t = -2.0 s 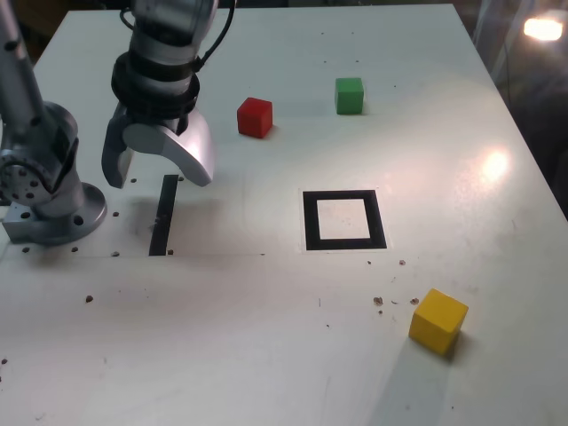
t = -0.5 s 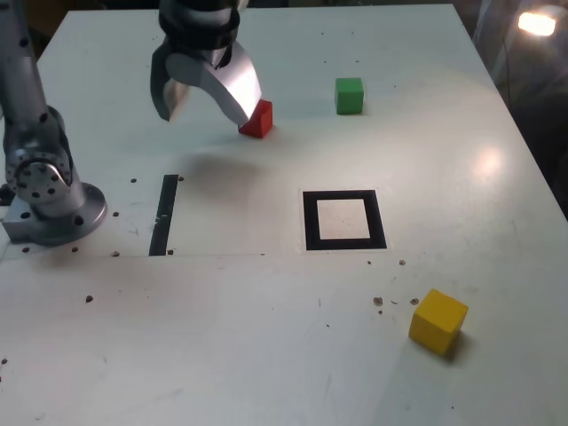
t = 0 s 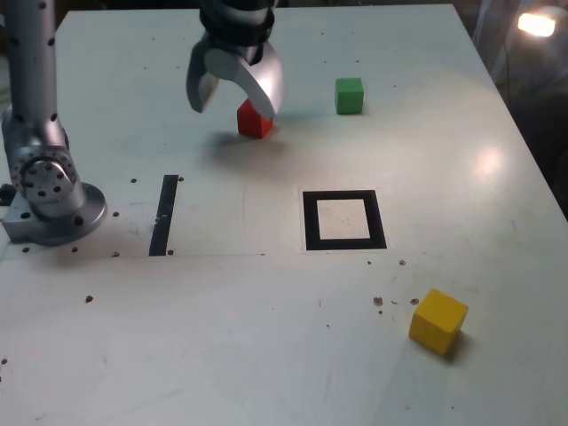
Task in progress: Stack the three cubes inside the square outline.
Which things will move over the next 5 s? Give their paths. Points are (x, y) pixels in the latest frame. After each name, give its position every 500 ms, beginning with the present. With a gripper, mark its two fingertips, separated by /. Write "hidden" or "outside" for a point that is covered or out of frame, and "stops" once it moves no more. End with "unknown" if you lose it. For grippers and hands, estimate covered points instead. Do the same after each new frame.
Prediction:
red cube: (255, 118) (255, 118) (249, 119) (262, 128) (282, 147) (306, 172) (331, 196) (341, 206) stops
gripper: (268, 132)/(210, 105) (277, 138)/(234, 119) (255, 131)/(235, 122) (260, 135)/(240, 126) (310, 162)/(287, 153) (341, 200)/(317, 191) (357, 220)/(325, 208) (391, 231)/(321, 203) (400, 192)/(328, 156) (466, 253)/(386, 201) (485, 329)/(403, 267)

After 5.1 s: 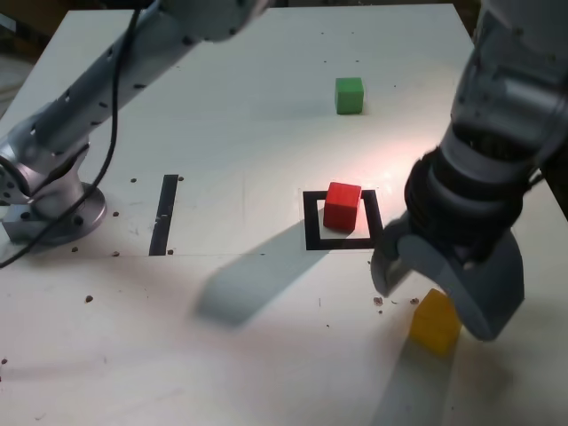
yellow cube: (438, 321) (438, 321) (436, 320) (420, 304) (387, 241) (352, 175) (343, 166) (345, 173) (350, 179) stops
gripper: (484, 347)/(403, 284) (449, 351)/(411, 321) (435, 343)/(411, 324) (429, 338)/(406, 319) (397, 265)/(373, 248) (364, 198)/(338, 187) (350, 187)/(326, 178) (349, 194)/(326, 185) (399, 213)/(325, 184) (384, 173)/(310, 149) (354, 117)/(287, 99)

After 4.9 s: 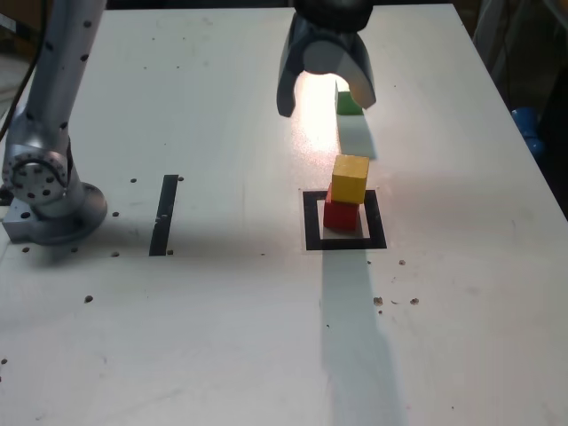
green cube: (349, 96) (349, 96) (349, 96) (349, 96) (347, 96) (341, 92) (337, 82) (332, 77) (336, 92) (343, 121) (346, 138)
gripper: (360, 125)/(292, 107) (347, 99)/(283, 84) (366, 89)/(306, 77) (371, 107)/(319, 95) (344, 108)/(327, 104) (345, 112)/(327, 107) (344, 105)/(326, 101) (341, 84)/(321, 79) (346, 109)/(322, 103) (354, 138)/(329, 131) (357, 158)/(332, 150)

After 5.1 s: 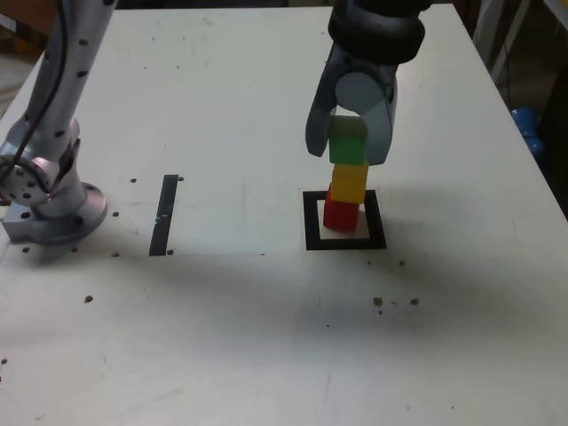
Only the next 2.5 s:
green cube: (347, 140) (352, 145) (357, 150) stops
gripper: (373, 164)/(332, 151) (407, 173)/(327, 147) (380, 147)/(299, 123) (301, 140)/(220, 118) (241, 178)/(165, 160) (215, 212)/(141, 192)

